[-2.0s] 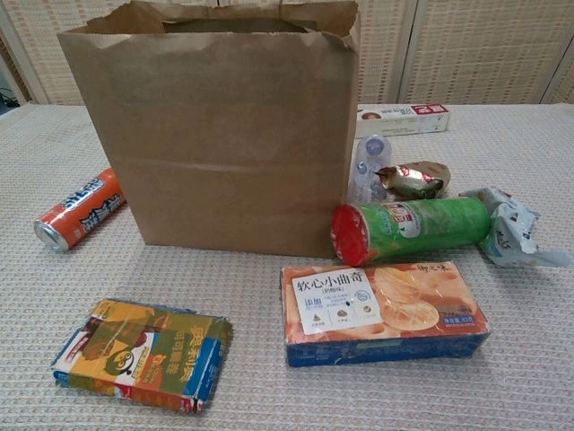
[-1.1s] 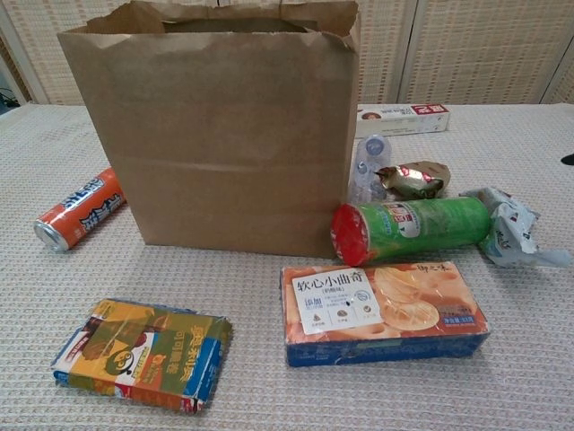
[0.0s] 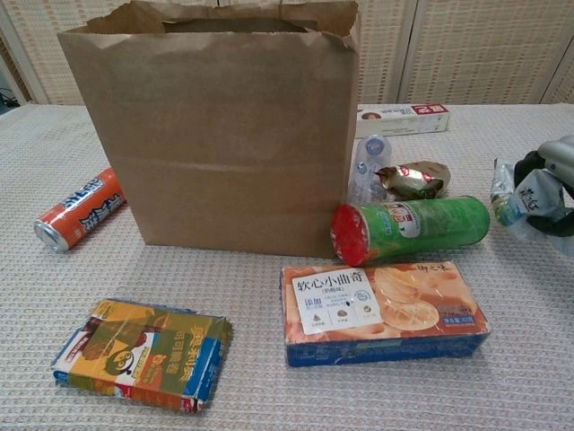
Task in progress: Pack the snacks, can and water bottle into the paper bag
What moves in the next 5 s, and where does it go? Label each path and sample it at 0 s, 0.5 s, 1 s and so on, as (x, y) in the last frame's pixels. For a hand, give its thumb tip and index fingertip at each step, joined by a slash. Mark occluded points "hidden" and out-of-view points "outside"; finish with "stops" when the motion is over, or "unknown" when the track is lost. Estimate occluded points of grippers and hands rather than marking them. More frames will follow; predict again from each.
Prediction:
crumpled pale blue snack pouch: (533, 203) (507, 16) hidden (291, 14) (283, 7) hidden hidden hidden hidden hidden hidden
green chip tube with red lid: (409, 229) (409, 229) (409, 229) (409, 229) (407, 230) (406, 230) (406, 230) (407, 230) (426, 206) (456, 154) hidden
gold foil snack packet: (414, 181) (414, 181) (414, 181) (414, 181) (414, 181) (414, 181) (414, 181) (414, 181) hidden (477, 119) hidden
five-fingered robot hand: (529, 221)/(518, 181) (495, 5)/(489, 0) outside (276, 29)/(258, 4) (333, 6)/(299, 0) (448, 92)/(400, 44) (487, 228)/(412, 130) (435, 255)/(368, 178) (427, 235)/(386, 172) (450, 186)/(422, 110) outside

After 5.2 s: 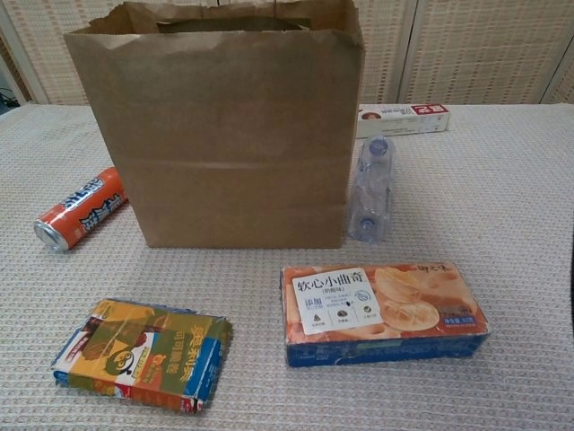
green chip tube with red lid: hidden (314, 0) (270, 4) (235, 7) (207, 12) hidden hidden hidden hidden hidden hidden
five-fingered robot hand: outside outside outside (250, 32)/(207, 0) (247, 30)/(200, 0) (254, 15)/(206, 0) outside (505, 128)/(425, 40) (473, 169)/(383, 106) (440, 203)/(351, 161) (424, 217)/(348, 179)

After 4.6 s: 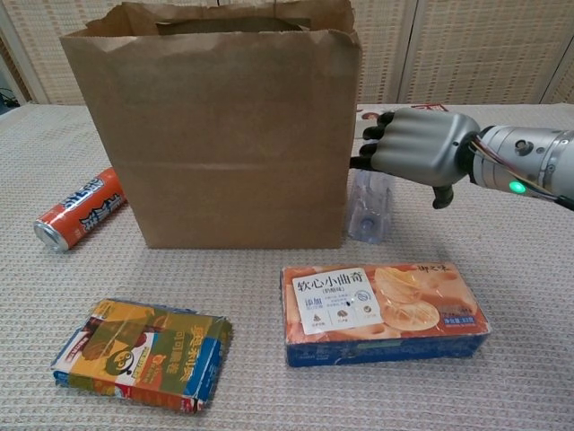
clear plastic water bottle: (372, 189) (370, 189) (389, 196) (394, 185) (411, 143) hidden hidden hidden hidden hidden hidden
five-fingered robot hand: (436, 206)/(350, 164) (422, 220)/(348, 183) (422, 217)/(353, 192) (426, 208)/(361, 183) (443, 164)/(381, 141) outside outside (265, 45)/(211, 31) (262, 43)/(189, 17) (260, 40)/(168, 3) outside

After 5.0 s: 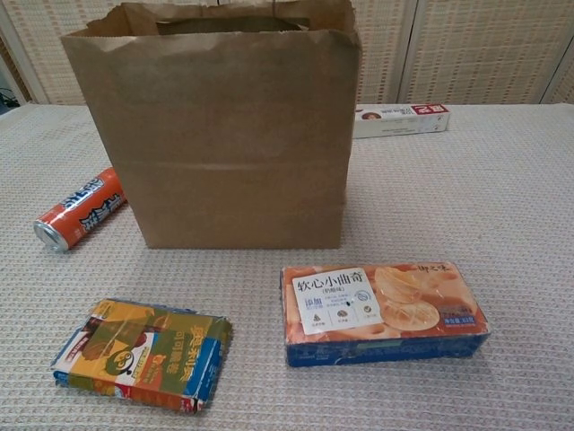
orange and blue cookie box: (382, 313) (382, 313) (382, 313) (378, 310) (387, 285) (431, 139) (468, 7) (184, 0) (223, 2) hidden hidden
five-fingered robot hand: outside (572, 256)/(483, 151) (533, 312)/(433, 206) (465, 346)/(372, 247) (441, 323)/(371, 233) (469, 175)/(416, 111) (495, 41)/(448, 0) outside (289, 3)/(251, 0) outside (480, 4)/(430, 0)

